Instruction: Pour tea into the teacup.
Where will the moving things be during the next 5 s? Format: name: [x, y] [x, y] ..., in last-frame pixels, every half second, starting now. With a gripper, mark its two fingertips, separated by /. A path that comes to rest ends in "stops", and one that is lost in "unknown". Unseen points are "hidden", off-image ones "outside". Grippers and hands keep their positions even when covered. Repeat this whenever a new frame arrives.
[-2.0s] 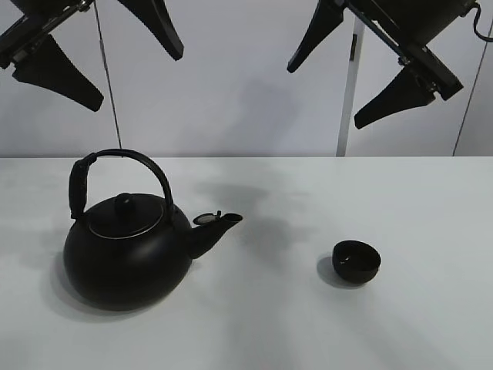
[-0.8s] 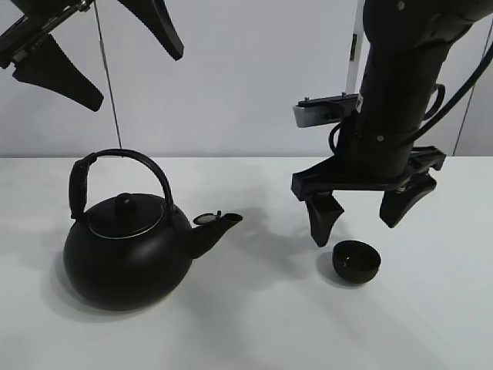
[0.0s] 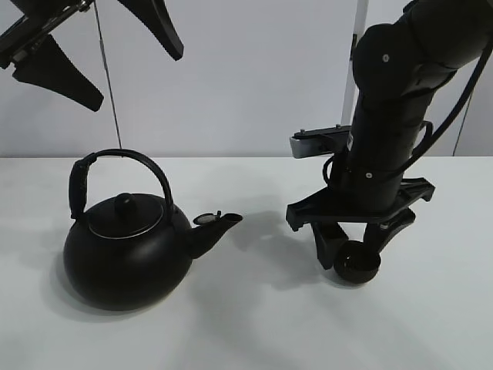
small black teacup: [356, 261] [353, 255] [350, 248] [296, 229] [276, 250] [271, 250] stops
right gripper: [327, 268]/[370, 255] [325, 262]/[367, 251] [324, 257]/[364, 246] [271, 238]/[310, 227] [254, 259]/[292, 247] [249, 259]/[286, 247] [253, 229]/[303, 218] [256, 198]/[321, 187] [272, 156]/[340, 160] [287, 119]/[357, 136] [287, 117]/[357, 136]

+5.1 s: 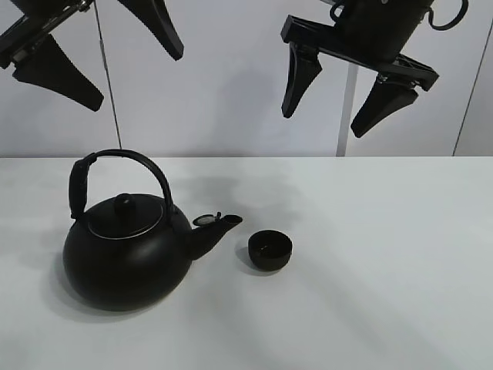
black teapot: [134, 244] [134, 244] [134, 244] [134, 244] [134, 244] [134, 244] [134, 244] [134, 244] [134, 244] [120, 241] [115, 230]
left gripper: [99, 107]/[180, 57] [99, 107]/[180, 57] [77, 91]/[157, 51] [0, 57]/[76, 51] [4, 113]/[63, 113] [23, 166]/[94, 181] [35, 187]/[107, 205] [42, 169]/[112, 182] [59, 174]/[119, 189] [91, 180]/[104, 184] [92, 170]/[103, 173]
right gripper: [287, 117]/[357, 136] [286, 116]/[357, 137] [279, 96]/[345, 117] [273, 69]/[335, 91] [272, 61]/[334, 84] stops

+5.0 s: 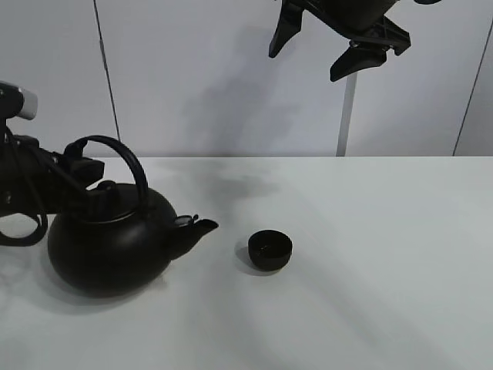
black teapot: [115, 230] [138, 180] [169, 183] [169, 173] [173, 178] [178, 182] [181, 183] [190, 188] [187, 189] [185, 184] [174, 169]
left gripper: [92, 170]/[103, 173] [113, 123]/[123, 129] [156, 123]/[164, 129] [155, 116]/[163, 122] [162, 119]/[170, 126] [170, 122]/[177, 129] [174, 123]/[180, 129] [187, 127]/[192, 134] [186, 127]/[191, 134] [180, 124]/[186, 131] [158, 114]/[173, 126]

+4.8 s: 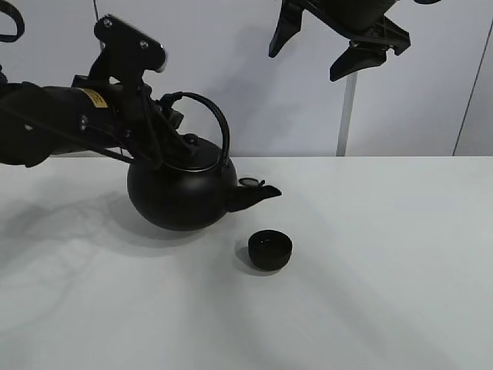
black teapot: [186, 177] [156, 160] [129, 181] [117, 197] [115, 209] [110, 231] [108, 245] [112, 248] stops
left gripper: [173, 119]/[180, 126] [134, 109]/[160, 126] [101, 127]/[123, 147] [87, 142]/[107, 162] [85, 154]/[105, 175] [81, 173]/[101, 195] [82, 185]/[100, 210] [88, 187]/[106, 215] [95, 177]/[112, 211] [69, 177]/[107, 193] [46, 176]/[102, 190]

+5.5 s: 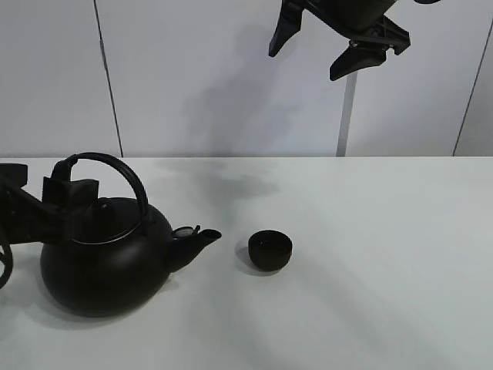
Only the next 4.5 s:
left gripper: [27, 175]/[98, 192] [10, 155]/[84, 164] [5, 135]/[88, 138] [34, 99]/[122, 93] [61, 68]/[155, 40] [50, 68]/[133, 21] [72, 102]/[155, 52] [79, 116]/[164, 70] [81, 121]/[166, 81] [82, 124]/[167, 89]
right gripper: [272, 56]/[333, 80] [272, 56]/[333, 80] [272, 56]/[333, 80] [271, 57]/[333, 82] [260, 86]/[326, 118] [256, 95]/[324, 132] stops

